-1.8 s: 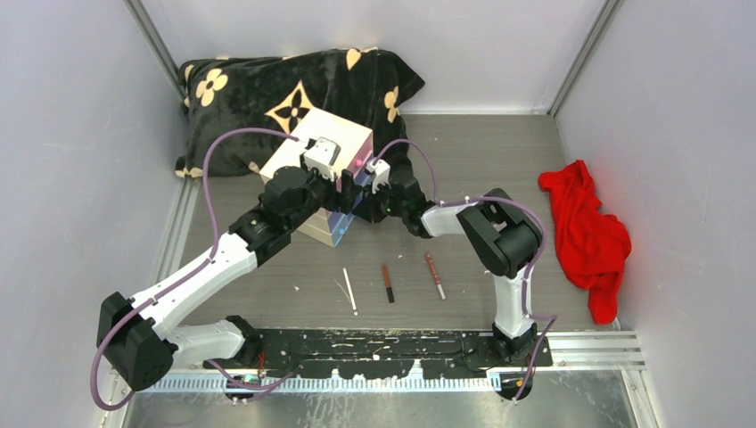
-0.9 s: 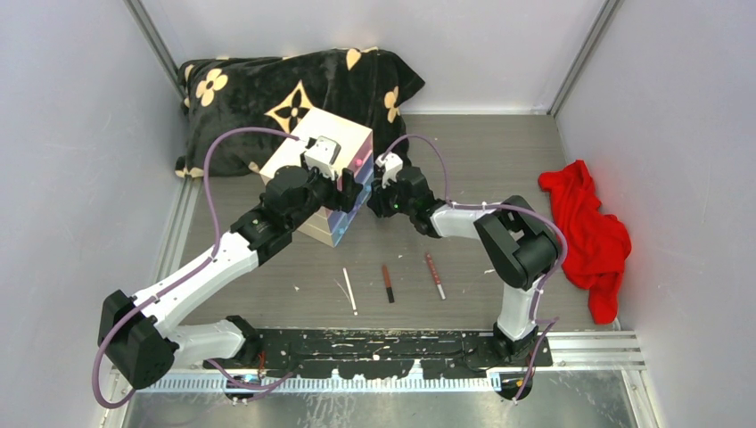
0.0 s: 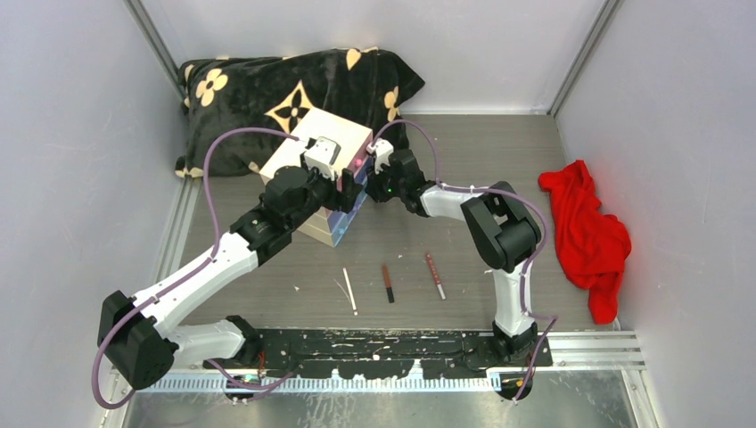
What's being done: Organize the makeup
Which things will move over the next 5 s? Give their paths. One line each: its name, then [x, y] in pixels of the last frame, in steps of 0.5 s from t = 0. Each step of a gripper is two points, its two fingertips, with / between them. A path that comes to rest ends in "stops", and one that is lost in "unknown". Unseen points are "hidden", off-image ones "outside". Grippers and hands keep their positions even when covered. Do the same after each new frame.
robot's left gripper: [337, 173]/[362, 184] [337, 173]/[362, 184] [334, 176]/[358, 187] [334, 176]/[359, 187] [334, 177]/[358, 187] [334, 175]/[358, 186] [328, 180]/[352, 191] [329, 179]/[354, 190] [332, 174]/[357, 184] [332, 167]/[358, 177] [323, 165]/[352, 174]
robot's right gripper: [368, 189]/[372, 186] [381, 198]/[381, 198] [387, 186]/[388, 186] [375, 162]/[376, 162] [369, 176]/[370, 176] [360, 204]/[361, 204] [373, 190]/[373, 190] [372, 163]/[373, 163] [370, 182]/[371, 182] [369, 180]/[370, 180] [363, 179]/[364, 179]

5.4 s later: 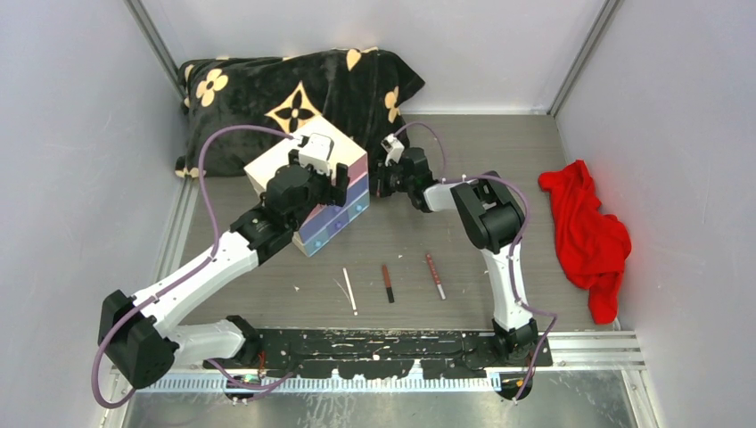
small light blue drawer: [353, 205] [353, 205] [352, 206] [352, 206] [352, 206] [352, 206] [352, 206] [353, 206] [357, 209] [362, 212] [366, 215]
robot's left gripper: [319, 166]/[347, 174] [303, 155]/[332, 162] [298, 154]/[325, 158] [309, 161]/[310, 161] stops
robot's right gripper: [357, 190]/[357, 189] [360, 194]/[361, 194] [371, 192]/[372, 191] [381, 200]/[382, 200] [374, 208]/[377, 207] [359, 224]/[368, 219] [354, 214]/[365, 208] [356, 210]/[359, 209] [364, 216]/[367, 215] [373, 224]/[377, 222] [381, 229]/[385, 227]

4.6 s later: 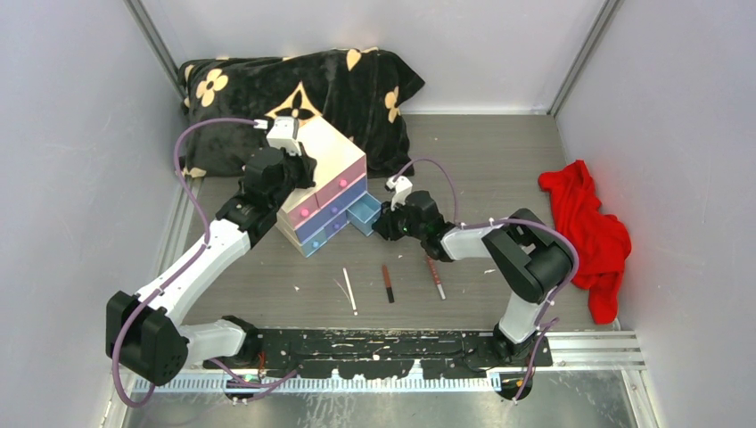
red lip gloss with silver cap: [436, 275] [436, 275] [436, 275] [436, 275] [436, 275] [436, 275] [436, 275] [434, 272] [427, 259] [392, 221] [386, 229]
robot's left gripper: [314, 160]/[315, 160] [314, 159]/[315, 160] [315, 159]/[316, 159] [315, 159]/[316, 159] [314, 159]/[320, 159] [309, 158]/[331, 159] stops
robot's right gripper: [375, 224]/[379, 222] [382, 229]/[386, 227] [390, 233]/[394, 231] [391, 237]/[408, 229] [416, 228]/[436, 222] [432, 265]/[451, 263] [432, 283]/[450, 282] [435, 282]/[440, 282] [427, 264]/[430, 263] [393, 229]/[396, 227] [391, 236]/[394, 234]

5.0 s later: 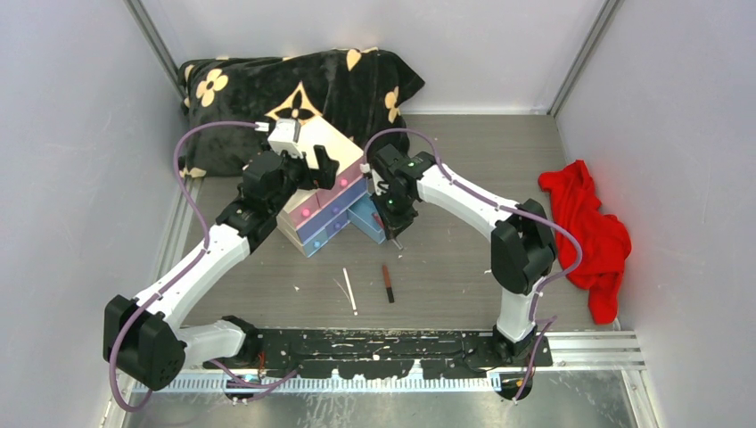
red lip gloss with silver cap: [386, 229] [382, 222] [379, 218] [377, 215] [375, 213] [373, 212] stops
robot's right gripper: [390, 236]/[393, 235] [386, 224]/[389, 223] [384, 220]/[387, 220] [380, 218]/[383, 218] [378, 218]/[381, 218] [372, 217]/[382, 217] [374, 212]/[387, 211] [397, 202]/[418, 195] [415, 223]/[443, 217] [396, 273]/[418, 264] [380, 281]/[402, 273]

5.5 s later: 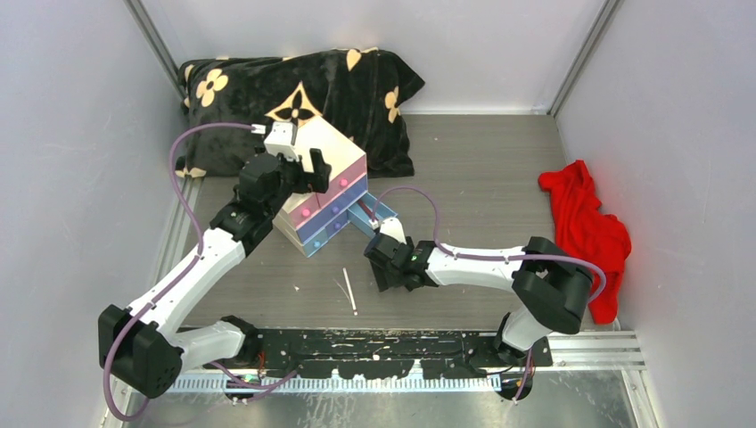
dark red lip gloss with black cap: hidden hidden [386, 234] [383, 224] [384, 214] [380, 213] [376, 213] stops
robot's right gripper: [384, 280]/[406, 271] [402, 278]/[406, 276] [390, 250]/[394, 247] [381, 223]/[385, 221] [382, 218]/[386, 217] [375, 208]/[379, 207] [377, 216]/[381, 215] [374, 215]/[381, 214] [390, 216]/[398, 213] [375, 275]/[384, 270] [350, 285]/[359, 280]

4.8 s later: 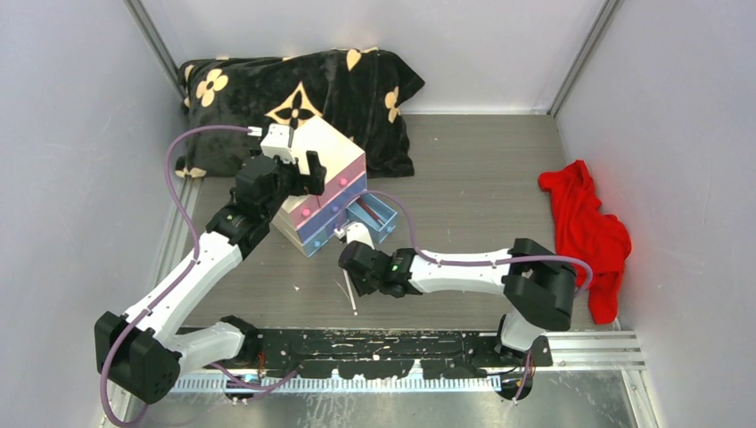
thin white makeup pencil: [350, 291] [350, 291] [351, 291] [371, 269] [379, 224] [379, 218] [380, 217] [380, 216] [375, 213] [367, 213] [367, 213]
robot's right gripper: [357, 283]/[366, 277] [348, 291]/[357, 285] [348, 288]/[348, 288] [372, 262]/[373, 261] [378, 218]/[378, 218] [377, 211]/[377, 211] [378, 216]/[378, 216] [380, 217]/[382, 217] [373, 210]/[376, 210] [371, 205]/[377, 205] [400, 206]/[403, 205]

